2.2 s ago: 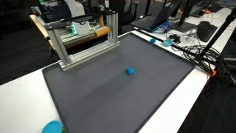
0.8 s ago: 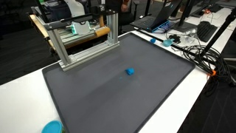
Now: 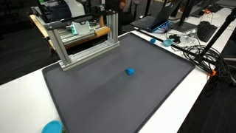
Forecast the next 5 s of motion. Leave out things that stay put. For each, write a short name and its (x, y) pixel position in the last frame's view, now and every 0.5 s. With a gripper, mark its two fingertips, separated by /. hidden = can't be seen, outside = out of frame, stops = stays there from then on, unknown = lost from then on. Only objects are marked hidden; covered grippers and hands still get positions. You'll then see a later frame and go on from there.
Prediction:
gripper: outside outside (95, 3)/(107, 2) (94, 5)/(106, 3) (94, 6)/(106, 3) (94, 6)/(106, 3) (95, 6)/(106, 3) (96, 7)/(107, 5) (96, 8)/(105, 6) (96, 10)/(104, 8) (97, 10)/(103, 9)

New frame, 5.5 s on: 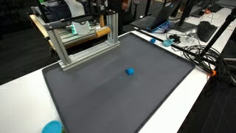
wooden dough roller: (103, 25) (113, 30) (123, 34) (130, 37) (128, 37) (125, 39) (126, 42) (130, 50) (131, 57) (131, 59) (131, 60)
gripper: (97, 10)/(103, 9) (109, 12)/(115, 11) (129, 17)/(134, 18) (130, 20)/(135, 20) (128, 21)/(134, 21) (122, 24)/(129, 24) (123, 27)/(130, 26) (126, 38)/(133, 37) (128, 44)/(135, 42) (129, 47)/(135, 45) (130, 49)/(136, 47)

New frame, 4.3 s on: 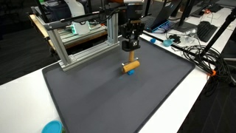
gripper: (129, 46)/(135, 44) (129, 48)/(135, 46) (130, 49)/(136, 48) (129, 50)/(135, 48) (128, 50)/(135, 48) (130, 51)/(136, 49) (126, 54)/(133, 50) (129, 52)/(135, 49) stops

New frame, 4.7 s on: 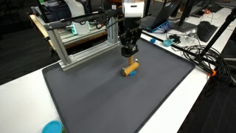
gripper: (128, 52)/(133, 48) (127, 52)/(133, 49) (129, 50)/(135, 47) (128, 50)/(133, 48) (125, 48)/(131, 45) (125, 49)/(131, 46) (127, 51)/(133, 48) (129, 52)/(135, 49) (131, 53)/(137, 50) (133, 56)/(139, 53) (123, 44)/(130, 41)

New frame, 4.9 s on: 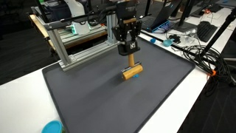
wooden dough roller: (131, 63) (132, 61) (133, 59) (132, 62) (131, 61) (130, 59) (126, 53) (122, 48) (121, 44) (126, 45) (126, 47)
gripper: (126, 49)/(134, 46) (128, 39)/(134, 36) (131, 47)/(136, 44) (131, 51)/(136, 48) (130, 50)/(135, 48) (128, 50)/(134, 47) (123, 50)/(129, 47) (118, 42)/(123, 39) (120, 28)/(123, 26) (126, 31)/(126, 28) (128, 31)/(128, 28)

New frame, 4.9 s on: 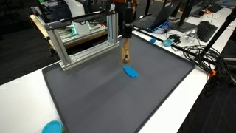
wooden dough roller: (126, 46) (127, 50) (128, 53) (130, 56) (130, 60) (131, 62) (131, 63) (132, 63) (133, 62) (134, 62) (132, 59)
gripper: (127, 31)/(127, 28) (133, 29)/(129, 27) (134, 38)/(128, 35) (134, 44)/(129, 40) (137, 48)/(131, 44) (134, 52)/(129, 48) (134, 54)/(128, 50) (134, 54)/(129, 50) (138, 53)/(132, 49) (140, 53)/(134, 49) (132, 51)/(127, 46)

